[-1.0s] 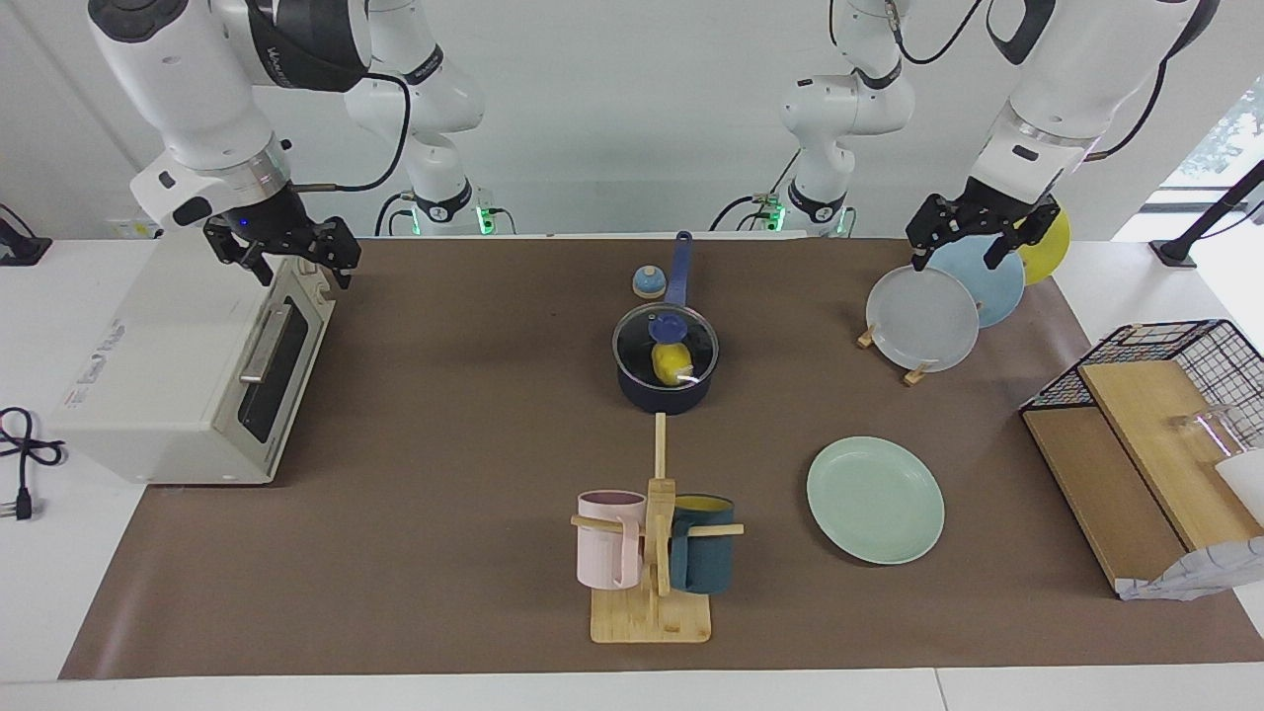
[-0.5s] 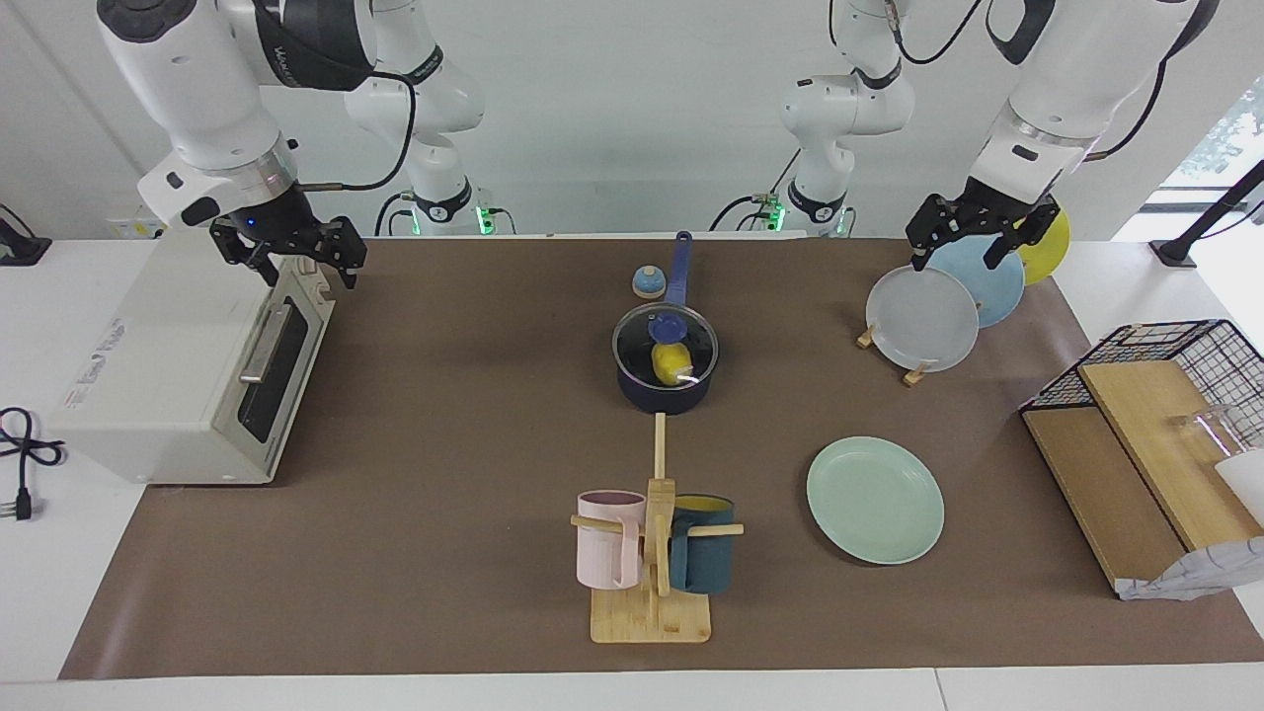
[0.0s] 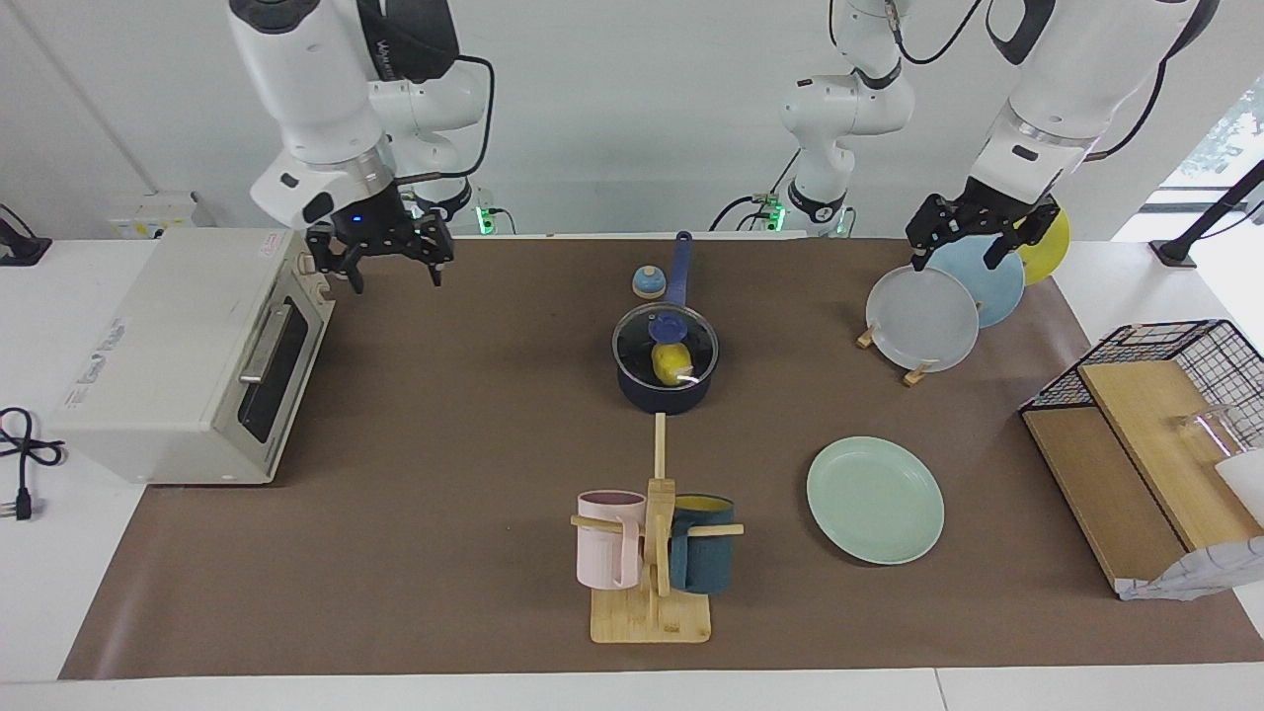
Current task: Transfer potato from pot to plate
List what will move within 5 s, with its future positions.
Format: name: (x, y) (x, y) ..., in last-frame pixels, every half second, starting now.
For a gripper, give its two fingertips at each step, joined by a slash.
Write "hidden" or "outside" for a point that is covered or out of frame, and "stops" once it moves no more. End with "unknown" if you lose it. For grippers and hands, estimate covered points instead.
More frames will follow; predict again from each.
glass lid with blue knob: (666, 344) (666, 344) (666, 344) (666, 344) (666, 344) (664, 344) (612, 361) (525, 391) (452, 419) (423, 426) (423, 421)
robot's left gripper: (921, 266)/(988, 262) (921, 266)/(988, 262) (916, 265)/(983, 263) (915, 265)/(982, 263) (914, 264)/(980, 263) (909, 263)/(975, 261) (907, 262)/(973, 261) (762, 296)/(822, 293) (655, 329)/(708, 324) (636, 346)/(686, 341) (642, 361)/(691, 353)
robot's right gripper: (364, 288)/(435, 282) (572, 307)/(636, 303) (635, 321)/(691, 316) (637, 322)/(692, 314) (639, 328)/(691, 320) (647, 331)/(682, 325) (627, 328)/(665, 324) (523, 370)/(563, 362) (424, 409)/(464, 398) (399, 409)/(437, 400) (389, 406)/(436, 396)

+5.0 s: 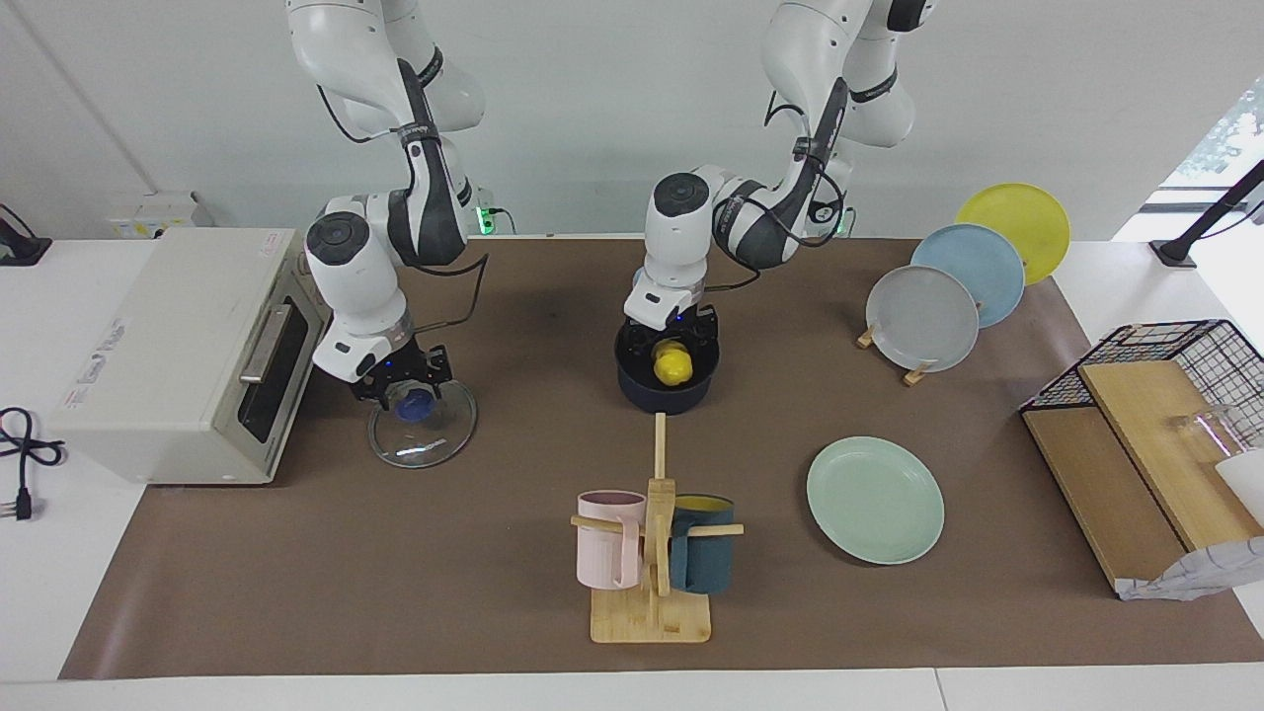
yellow potato: (671, 361) (671, 361) (671, 364) (669, 366) (694, 356) (790, 381) (883, 460) (881, 489) (872, 484) stops
robot's left gripper: (642, 362)/(691, 353) (644, 368)/(692, 359) (645, 373)/(689, 365) (649, 378)/(682, 372) (659, 363)/(693, 356) (775, 364)/(815, 357) (874, 478)/(914, 477) (864, 492)/(901, 493) (875, 477)/(935, 478) (965, 315)/(1035, 311) (934, 274)/(1000, 270)
robot's right gripper: (388, 406)/(436, 396) (337, 365)/(402, 354) (310, 307)/(379, 300) (303, 311)/(372, 304) (293, 296)/(363, 294) (259, 291)/(332, 291) (254, 289)/(327, 290) (257, 289)/(331, 290) stops

